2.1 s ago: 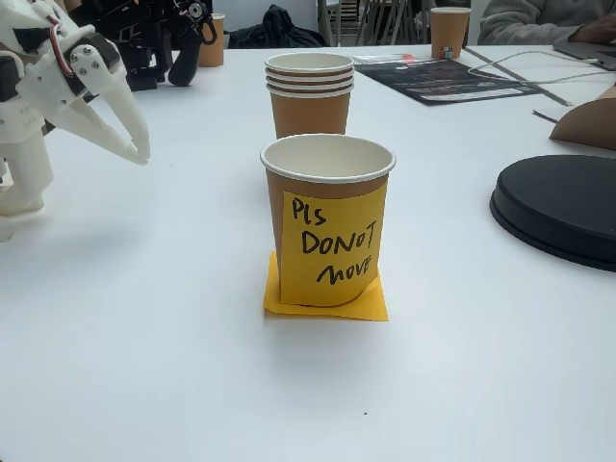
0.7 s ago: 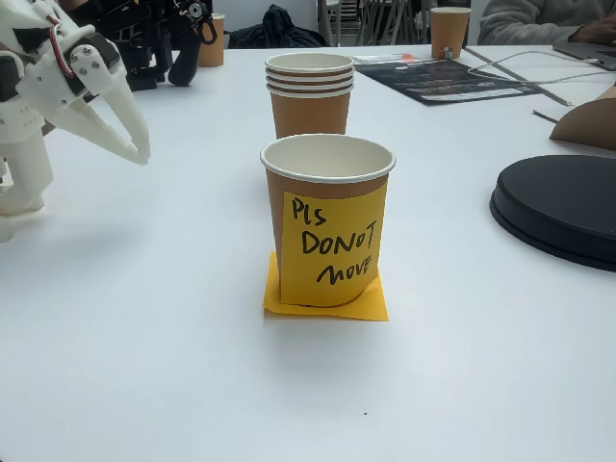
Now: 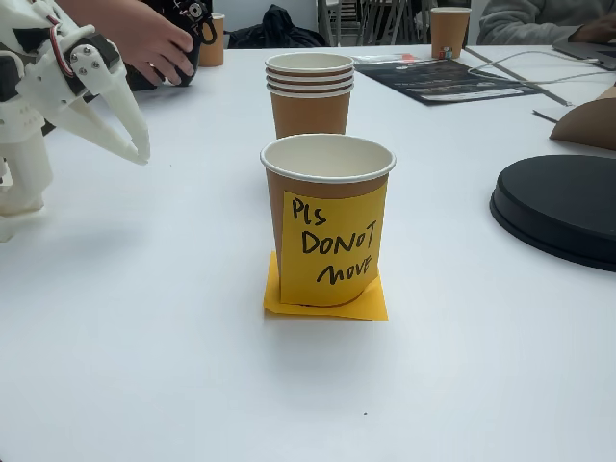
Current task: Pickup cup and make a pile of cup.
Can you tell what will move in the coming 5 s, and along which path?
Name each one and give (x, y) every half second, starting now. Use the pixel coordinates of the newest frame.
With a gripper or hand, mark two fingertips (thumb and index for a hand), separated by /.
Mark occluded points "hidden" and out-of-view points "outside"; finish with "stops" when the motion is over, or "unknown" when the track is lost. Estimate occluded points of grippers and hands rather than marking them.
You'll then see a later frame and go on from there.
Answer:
human hand on the left: (173, 37)/(191, 49) (189, 29)/(212, 37) (189, 23)/(212, 30) (195, 10)/(219, 15) (200, 0)/(224, 4) outside outside outside (198, 10)/(214, 10) (200, 17)/(219, 16) (202, 17)/(223, 24)
gripper: (147, 174)/(147, 174) (147, 174)/(147, 174) (142, 181)/(142, 181) (157, 149)/(157, 149) (203, 95)/(203, 95) (258, 43)/(258, 43) (252, 43)/(254, 42) (255, 80)/(294, 58) (231, 110)/(272, 85) (228, 131)/(269, 104) (251, 141)/(289, 113)

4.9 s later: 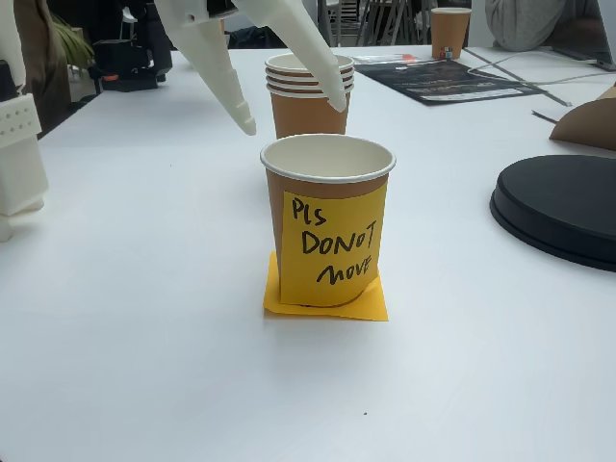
brown paper cup with yellow note: (327, 219) (327, 219) (327, 219) (327, 219) (327, 219) (326, 219) (322, 203) (332, 135) (345, 14) hidden hidden
human hand on the left: (202, 17)/(223, 24) (199, 17)/(221, 23) (202, 21)/(227, 27) (212, 42)/(237, 37) (215, 46)/(243, 43) (214, 47)/(243, 44) (216, 48)/(243, 44) outside outside outside outside
gripper: (251, 139)/(289, 111) (250, 165)/(287, 135) (246, 196)/(283, 163) (243, 217)/(279, 182) (272, 223)/(305, 187) (270, 233)/(292, 209) (270, 230)/(270, 230) (279, 197)/(279, 197) (300, 43)/(300, 43) outside outside

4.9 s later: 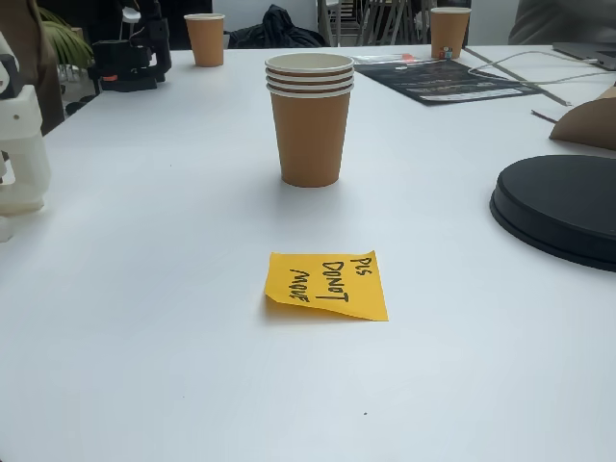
brown paper cup with yellow note: hidden (271, 0) (274, 0) (279, 0) (284, 0) (289, 0) (291, 0) (292, 0) (290, 0) (290, 5) (290, 14)
gripper: outside outside outside outside outside outside outside outside outside (259, 9)/(259, 9) (261, 20)/(261, 20)

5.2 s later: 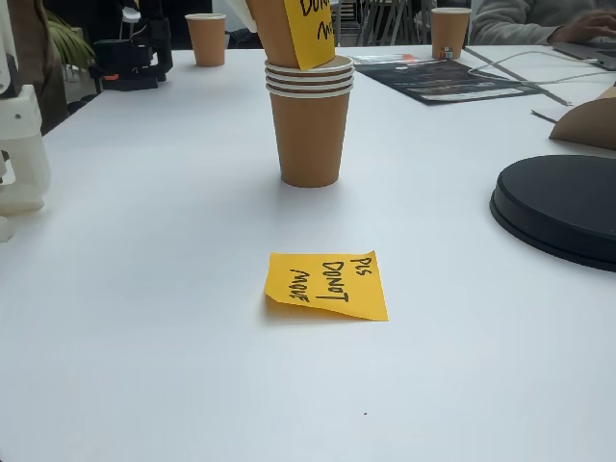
brown paper cup with yellow note: (290, 17) (302, 60) (307, 87) (307, 88) (307, 90) stops
human hand on the left: outside outside outside outside outside outside outside (187, 0)/(206, 0) (187, 5)/(208, 9) (188, 12)/(211, 20) (188, 22)/(210, 31)
gripper: (261, 20)/(261, 20) (259, 29)/(249, 21) (259, 29)/(246, 19) (256, 13)/(243, 5) (239, 13)/(236, 4) (186, 32)/(196, 21) (173, 36)/(175, 34) (164, 49)/(164, 49) (151, 89)/(151, 89) (145, 143)/(145, 143) (142, 168)/(142, 168)

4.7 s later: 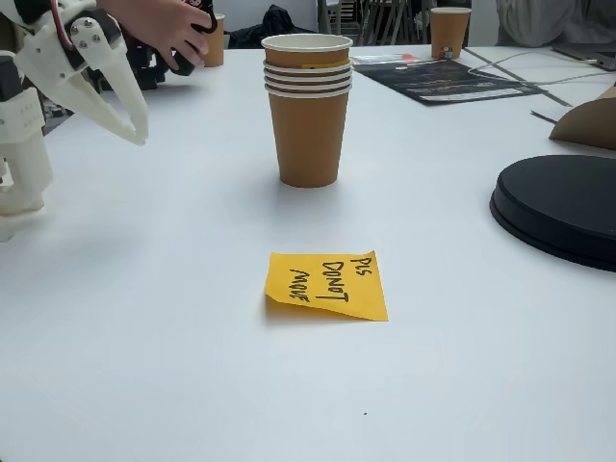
human hand on the left: (189, 17)/(211, 26) (188, 26)/(210, 35) (189, 27)/(211, 36) (189, 27)/(211, 36) (177, 19)/(198, 32) outside outside outside outside outside outside
human hand on the right: outside outside outside outside (541, 36)/(557, 38) (535, 36)/(550, 38) stops
gripper: (143, 153)/(143, 153) (144, 172)/(144, 172) stops

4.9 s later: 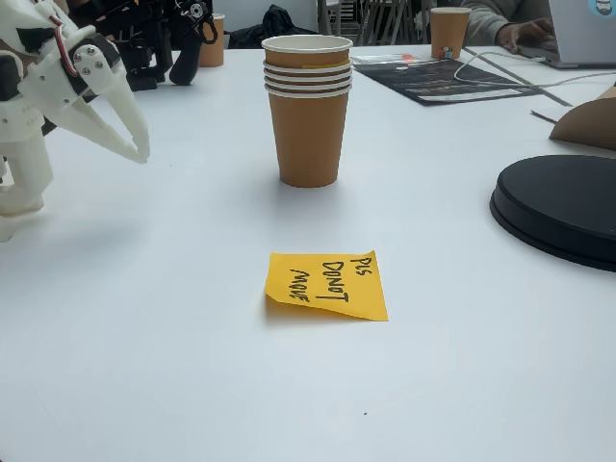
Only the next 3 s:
human hand on the right: (532, 36)/(548, 39) (534, 36)/(550, 39) (536, 36)/(552, 39) (538, 37)/(556, 38) (544, 36)/(563, 38) (550, 36)/(567, 38) (569, 38)/(584, 39)

